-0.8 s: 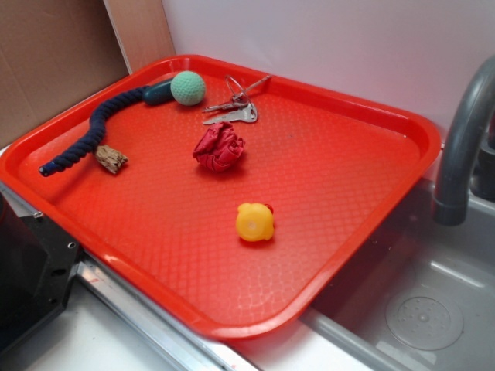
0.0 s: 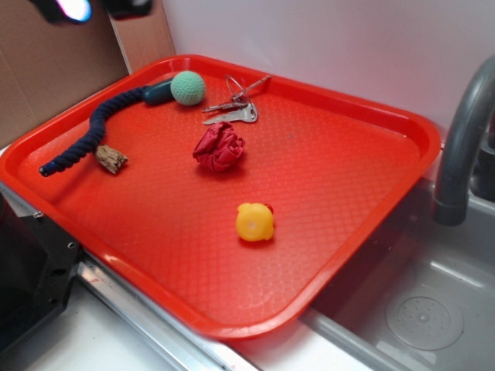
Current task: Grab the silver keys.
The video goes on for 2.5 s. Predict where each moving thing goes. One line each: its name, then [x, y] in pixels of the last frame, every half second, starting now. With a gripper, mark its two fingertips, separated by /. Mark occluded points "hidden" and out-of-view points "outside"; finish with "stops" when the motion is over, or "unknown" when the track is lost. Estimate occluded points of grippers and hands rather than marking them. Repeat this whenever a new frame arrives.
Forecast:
robot's right gripper: [78, 22]/[129, 17] [135, 46]/[187, 23] [146, 60]/[199, 39] [184, 85]/[234, 69] [212, 102]/[261, 88] [229, 103]/[267, 93]

